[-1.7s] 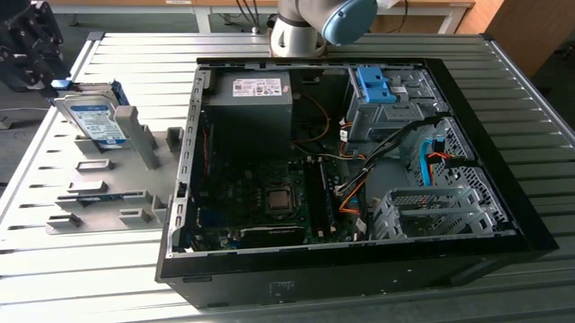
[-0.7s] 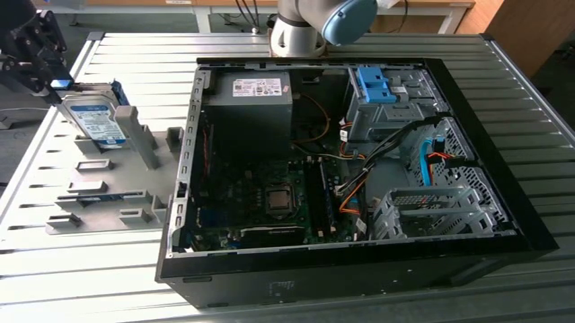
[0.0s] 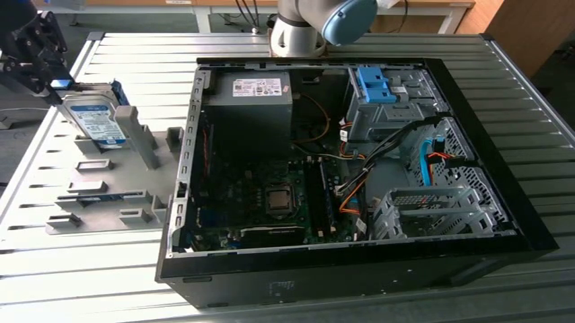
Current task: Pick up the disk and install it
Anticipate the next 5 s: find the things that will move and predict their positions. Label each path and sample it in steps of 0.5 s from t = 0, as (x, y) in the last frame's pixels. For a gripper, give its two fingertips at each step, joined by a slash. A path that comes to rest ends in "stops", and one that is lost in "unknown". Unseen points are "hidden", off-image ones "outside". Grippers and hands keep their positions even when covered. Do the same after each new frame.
gripper: (71, 86)/(60, 105) (72, 87)/(62, 106) (73, 89)/(64, 107) (74, 90)/(65, 109) (75, 92)/(66, 110) (76, 93)/(67, 111) (76, 94)/(68, 112) (76, 97)/(69, 112) stops

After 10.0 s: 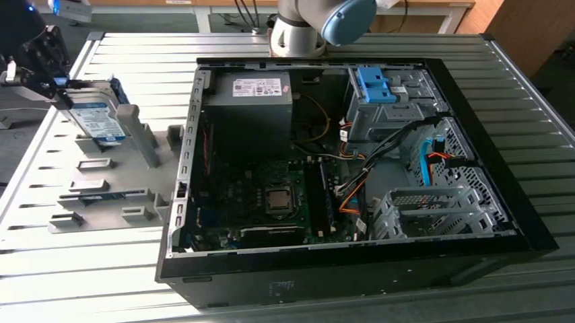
hard disk in blue caddy: (97, 112) (95, 109) (94, 106) (92, 103) (90, 100) (89, 97) (87, 96) stops
gripper: (74, 99)/(69, 110) (72, 95)/(67, 107) (70, 92)/(64, 103) (67, 89)/(62, 100) (65, 85)/(59, 97) (63, 82)/(57, 94) (63, 82)/(57, 93) (61, 80)/(56, 91) stops

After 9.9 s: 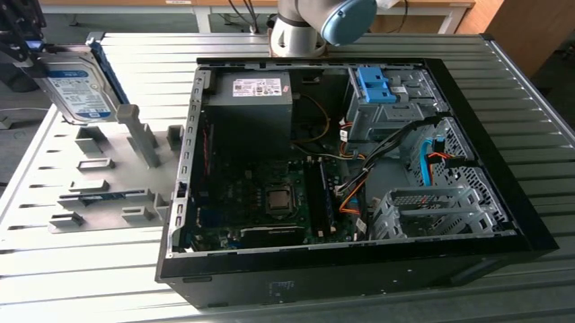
gripper: (52, 67)/(46, 79) (52, 66)/(46, 78) (52, 66)/(45, 78) (51, 65)/(45, 76) (50, 63)/(44, 75) (49, 62)/(43, 74) (48, 61)/(42, 73) (48, 60)/(41, 71) stops

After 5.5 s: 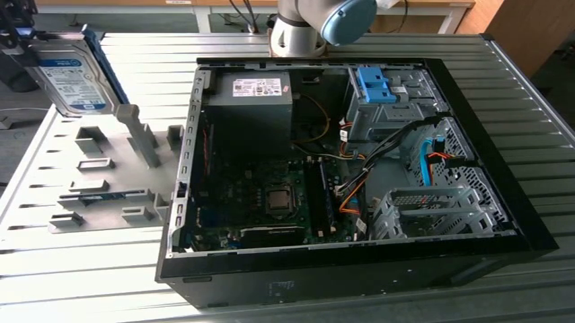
hard disk in blue caddy: (75, 74) (74, 73) (73, 72) (73, 70) (71, 68) (69, 65) (67, 61) (65, 58) (63, 54) (61, 51) (59, 48)
gripper: (45, 56)/(38, 68) (44, 55)/(38, 67) (43, 53)/(36, 65) (42, 52)/(35, 64) (40, 49)/(33, 61) (38, 45)/(31, 57) (35, 41)/(28, 53) (33, 38)/(25, 49) (30, 34)/(23, 46) (28, 31)/(20, 43) (25, 27)/(17, 38)

